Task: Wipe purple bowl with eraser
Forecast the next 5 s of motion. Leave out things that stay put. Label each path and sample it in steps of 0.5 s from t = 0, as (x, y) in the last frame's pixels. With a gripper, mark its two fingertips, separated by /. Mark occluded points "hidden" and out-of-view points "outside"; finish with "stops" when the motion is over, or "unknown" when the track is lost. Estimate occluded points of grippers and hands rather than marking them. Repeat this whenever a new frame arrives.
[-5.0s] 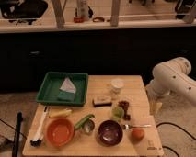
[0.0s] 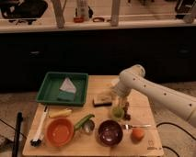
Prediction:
whiteboard eraser: (102, 102) (102, 102) (102, 102) (102, 102) (102, 102) (103, 101) (104, 100) (105, 100) (106, 99) (107, 98) (107, 98)
green cup: (118, 113) (116, 114) stops
robot's right gripper: (121, 108)/(111, 91) (120, 109)/(110, 92) (112, 106)/(102, 89) (109, 105)/(100, 88) (107, 108)/(101, 92) (105, 108)/(101, 98) (103, 104)/(102, 102) (100, 103)/(100, 102) (103, 100)/(102, 99) (105, 100)/(104, 98) (107, 98)/(107, 97)

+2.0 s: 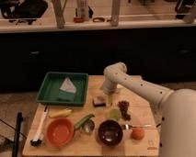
whiteboard eraser: (102, 102) (103, 101) (104, 100) (105, 100) (106, 99) (107, 98) (107, 98) (108, 101) (109, 105) (109, 109) (110, 112)
robot's right gripper: (107, 108)/(101, 92) (105, 108)/(101, 98) (103, 104)/(102, 102) (100, 103)/(100, 102) (103, 100)/(102, 99) (105, 100)/(104, 98) (107, 98)/(107, 97) (108, 98)/(107, 96) (110, 98)/(109, 97) (111, 101)/(110, 99) (113, 106)/(112, 104)

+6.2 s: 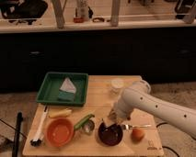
whiteboard eraser: (111, 121) (112, 125) (109, 125) (104, 130) (110, 136) (118, 133) (112, 126) (103, 130) (109, 137) (116, 133) (113, 127)
robot's right gripper: (114, 119)/(113, 118) (114, 124)/(113, 123) (111, 123)/(110, 122) (106, 129)/(104, 127) (112, 135)/(110, 134) (122, 131)/(121, 129) (117, 124)/(115, 123) (104, 128)/(102, 127) (109, 135)/(108, 134) (119, 133)/(118, 132) (116, 125)/(115, 124)

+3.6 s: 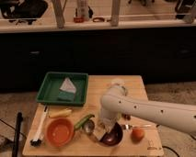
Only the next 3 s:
whiteboard eraser: (101, 131) (111, 138) (118, 132) (112, 125) (102, 132) (111, 139) (118, 132)
robot's right gripper: (103, 129)/(102, 128) (112, 136)/(110, 134) (119, 131)/(118, 129) (114, 125)/(112, 123) (104, 130)/(102, 129) (112, 137)/(110, 136) (119, 131)/(117, 130)

